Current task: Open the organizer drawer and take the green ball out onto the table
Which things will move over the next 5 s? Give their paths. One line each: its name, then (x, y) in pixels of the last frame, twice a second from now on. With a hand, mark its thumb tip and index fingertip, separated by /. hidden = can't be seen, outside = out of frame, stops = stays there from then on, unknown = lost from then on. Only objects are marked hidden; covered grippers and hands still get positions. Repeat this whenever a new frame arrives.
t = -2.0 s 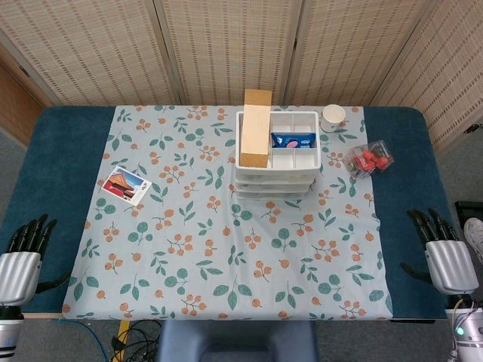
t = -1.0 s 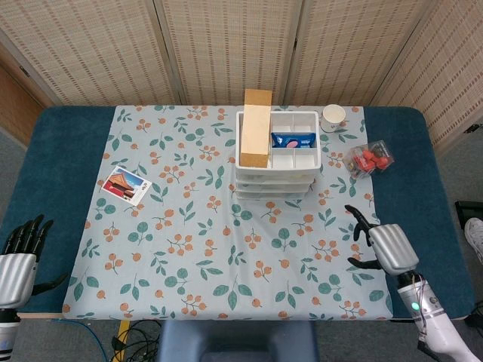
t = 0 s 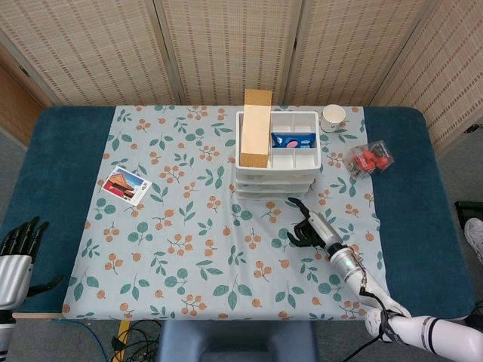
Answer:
clear plastic drawer: (272, 175) (272, 175) (272, 175) (272, 175) (272, 176) (272, 182) (272, 185) (272, 185) (273, 186) (273, 193) (273, 204)
green ball: hidden hidden hidden hidden hidden (273, 184) (274, 186) (274, 186) (274, 187) (274, 195) (274, 208)
right robot hand: (288, 233)/(288, 198) (272, 222)/(272, 192) (264, 219)/(263, 189) (264, 214)/(260, 189) (265, 216)/(260, 192) (266, 223)/(260, 201) (272, 233)/(267, 203) (277, 234)/(267, 201) (277, 222)/(267, 194) (275, 228)/(261, 205) (275, 241)/(260, 217)

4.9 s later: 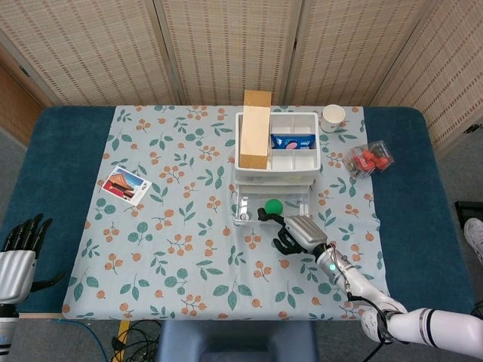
green ball: (274, 207) (275, 210) (274, 211) (274, 211) (274, 212) (274, 212) (273, 211) (284, 214) (321, 235) (313, 245) (310, 247)
left robot hand: (66, 271)/(52, 219) (67, 272)/(54, 219) (63, 273)/(48, 220) (61, 274)/(45, 222) (59, 275)/(44, 222) (59, 275)/(43, 222) (59, 275)/(43, 222) (61, 275)/(45, 221) (64, 275)/(50, 220) (60, 275)/(45, 221) (60, 273)/(44, 220)
right robot hand: (274, 240)/(260, 218) (277, 247)/(260, 215) (278, 233)/(258, 202) (279, 224)/(257, 194) (279, 221)/(257, 194) (280, 220)/(261, 197) (280, 220)/(264, 198) (291, 222)/(279, 201) (326, 245)/(318, 223) (318, 255)/(311, 234) (321, 258)/(312, 233)

